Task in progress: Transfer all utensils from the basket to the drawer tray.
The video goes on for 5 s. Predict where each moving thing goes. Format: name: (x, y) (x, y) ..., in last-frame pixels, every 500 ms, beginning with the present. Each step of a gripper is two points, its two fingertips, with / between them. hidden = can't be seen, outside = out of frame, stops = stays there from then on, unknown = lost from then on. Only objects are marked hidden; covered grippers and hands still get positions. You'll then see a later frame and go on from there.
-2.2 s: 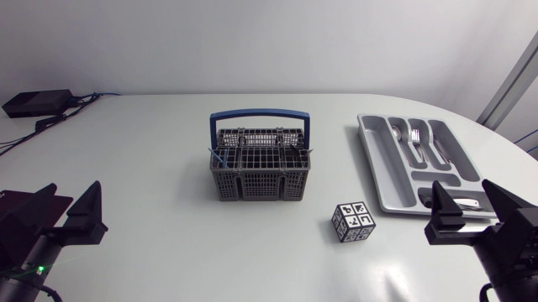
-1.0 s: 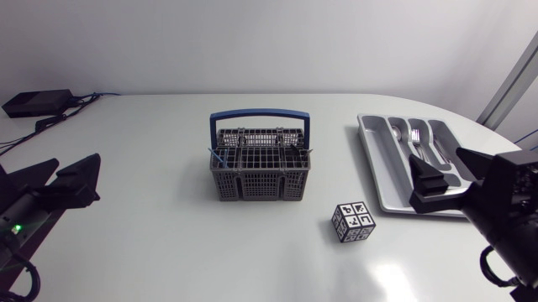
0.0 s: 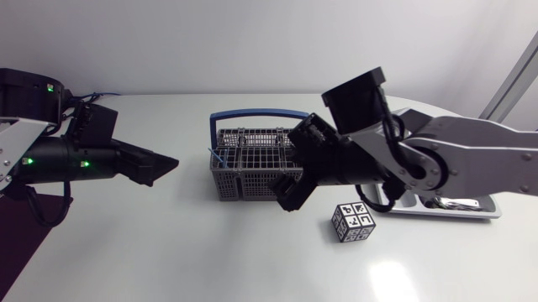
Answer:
blue chopstick: (226, 169) (226, 169) hidden hidden hidden (247, 116) (341, 92) (401, 129) (404, 150) (395, 163) (386, 176)
blue chopstick: (226, 166) (226, 166) (226, 166) (226, 166) (226, 166) (226, 165) (226, 165) (226, 165) (225, 160) (224, 153) (222, 146)
robot's left gripper: (154, 153)/(180, 163) (164, 143)/(188, 154) (163, 144)/(187, 155) (166, 142)/(190, 153) (172, 143)/(196, 154) (185, 145)/(207, 160) (203, 151)/(220, 164) (212, 147)/(224, 157) (223, 147)/(225, 149) (227, 137)/(228, 137) (224, 110)/(224, 110)
robot's right gripper: (266, 188)/(293, 161) (222, 167)/(245, 144) (218, 164)/(233, 150) (222, 161)/(225, 157) (221, 148)/(221, 148) (244, 104)/(244, 104) (349, 74)/(349, 73) (412, 118)/(412, 118) (411, 149)/(411, 149) (398, 151)/(398, 151) (382, 155)/(392, 154)

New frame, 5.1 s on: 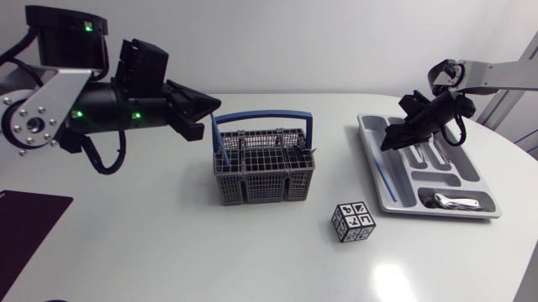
blue chopstick: (222, 145) (221, 119) (249, 145) (267, 155) (270, 161) (325, 159) (394, 156) (395, 173) (392, 178) stops
robot's left gripper: (221, 101)/(221, 101) (207, 60)/(207, 60) (246, 95)/(246, 95) (266, 104)/(266, 104) (267, 101)/(272, 101) (246, 70)/(271, 73) (280, 121)/(295, 154) (298, 123)/(300, 158) (306, 126)/(301, 150) (305, 139)/(303, 145) (303, 141)/(303, 141)
robot's right gripper: (381, 151)/(393, 151) (365, 120)/(383, 109) (296, 161)/(312, 136) (264, 176)/(273, 161) (269, 183)/(269, 182) (330, 170)/(330, 170) (396, 170)/(397, 170) (394, 181)/(397, 181) (381, 181)/(398, 178) (378, 183)/(397, 179) (376, 186)/(395, 182)

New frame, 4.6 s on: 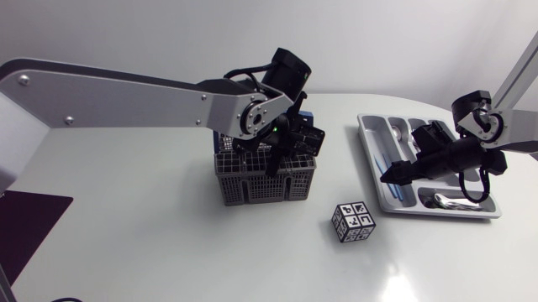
small metal spoon: hidden hidden (301, 150) (312, 141) (335, 156) (334, 163) (331, 165) (346, 173) (390, 182) (439, 199) (442, 200)
robot's left gripper: (304, 140)/(303, 143) (304, 138)/(303, 139) (298, 117)/(298, 117) (297, 109)/(297, 109) (317, 129)/(317, 129) (314, 145)/(314, 145) (312, 145)/(312, 145) (298, 96)/(329, 110) (251, 99)/(284, 115) (224, 118)/(255, 138) (207, 137)/(237, 161)
robot's right gripper: (379, 182)/(398, 178) (376, 186)/(395, 181) (370, 185)/(389, 178) (363, 176)/(384, 161) (334, 178)/(359, 152) (329, 174)/(344, 157) (329, 170)/(330, 168) (333, 189)/(333, 188) (392, 185)/(393, 184) (435, 204)/(435, 204) (446, 198)/(446, 198)

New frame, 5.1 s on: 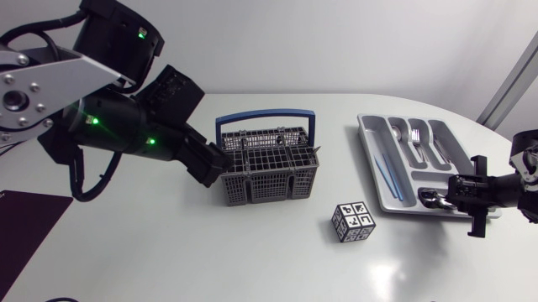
small metal fork: (306, 161) (306, 161) (306, 161) (306, 161) (306, 161) (306, 161) (306, 161) (304, 161) (302, 156) (331, 151) (379, 148)
robot's left gripper: (205, 140)/(235, 165) (189, 148)/(219, 176) (179, 163)/(208, 194) (173, 173)/(201, 207) (166, 178)/(194, 212) (168, 179)/(196, 212) (171, 184)/(199, 218) stops
robot's right gripper: (444, 203)/(444, 201) (440, 191)/(445, 173) (368, 174)/(381, 155) (308, 147)/(329, 141) (314, 144)/(328, 148) (310, 154)/(320, 157) (313, 156)/(318, 157) (311, 155)/(313, 156) (309, 149)/(310, 149) (314, 130)/(315, 131) (333, 109)/(334, 110)

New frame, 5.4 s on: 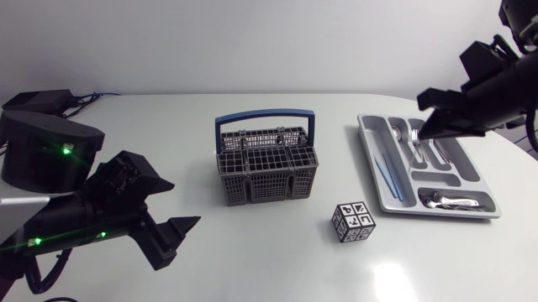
grey cutlery basket with blue handle: (266, 159) (266, 159) (266, 159) (266, 159) (266, 159) (265, 159) (260, 159) (256, 159) stops
small metal fork: (418, 147) (431, 174) (443, 196) (448, 199) (452, 202) stops
robot's left gripper: (173, 185)/(201, 221) (174, 186)/(201, 221) (173, 187)/(200, 223) (178, 191)/(204, 225) (193, 179)/(219, 205) (204, 170)/(230, 191) (195, 166)/(220, 183) (193, 165)/(219, 182) (169, 140)/(201, 162) (115, 135)/(156, 161) (64, 155)/(116, 174)
robot's right gripper: (416, 139)/(417, 139) (477, 185)/(479, 185) (461, 194)/(463, 194) (432, 185)/(471, 170) (352, 169)/(387, 156) (327, 161)/(338, 159) (311, 165)/(317, 163) (309, 170)/(315, 168) (333, 154)/(350, 150) (383, 143)/(420, 136) (425, 154)/(473, 146)

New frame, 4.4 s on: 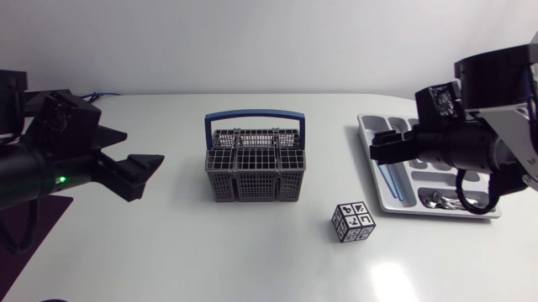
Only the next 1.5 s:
robot's left gripper: (126, 134)/(165, 159) (64, 149)/(116, 170) (67, 175)/(116, 184) (66, 183)/(113, 186)
robot's right gripper: (371, 144)/(405, 138) (421, 150)/(467, 141) (428, 172)/(475, 167) (424, 188)/(468, 187)

